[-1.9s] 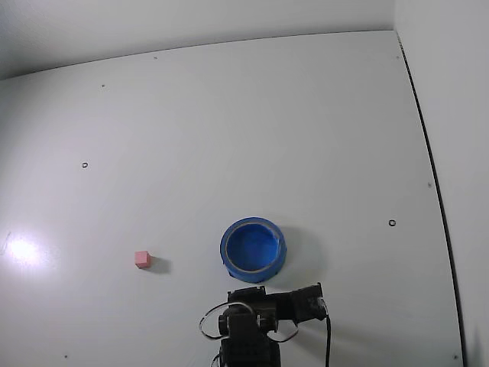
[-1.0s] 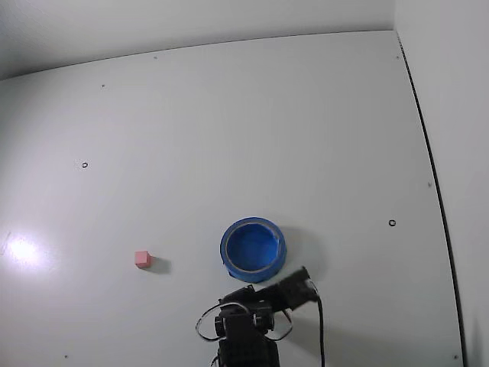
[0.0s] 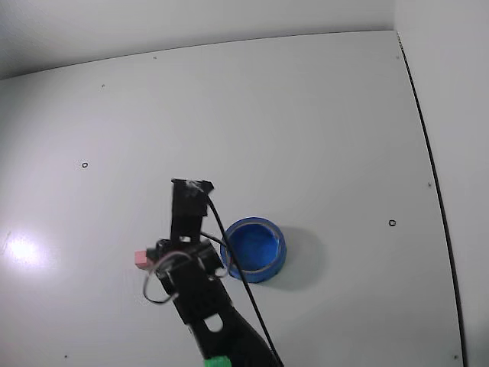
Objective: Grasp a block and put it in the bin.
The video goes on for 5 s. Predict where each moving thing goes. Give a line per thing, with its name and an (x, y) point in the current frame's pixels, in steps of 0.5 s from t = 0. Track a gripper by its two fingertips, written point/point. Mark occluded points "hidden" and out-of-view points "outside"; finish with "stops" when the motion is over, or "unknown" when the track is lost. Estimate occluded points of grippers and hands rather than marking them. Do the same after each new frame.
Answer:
gripper: (172, 246)/(205, 258) (140, 245)/(171, 253) (142, 248)/(172, 256) (140, 246)/(169, 253) (144, 251)/(173, 258) (144, 251)/(173, 258) (147, 256)/(176, 263) (147, 256)/(156, 258) (175, 222)/(183, 227) (248, 231)/(255, 238) (249, 233)/(264, 248)

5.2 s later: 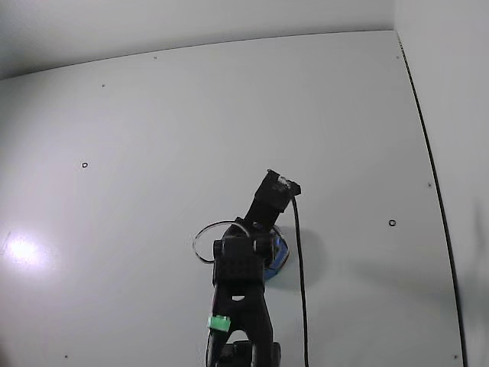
gripper: (251, 226)/(265, 242) (267, 188)/(267, 193) (282, 249)/(282, 250) (259, 282)/(259, 282) stops

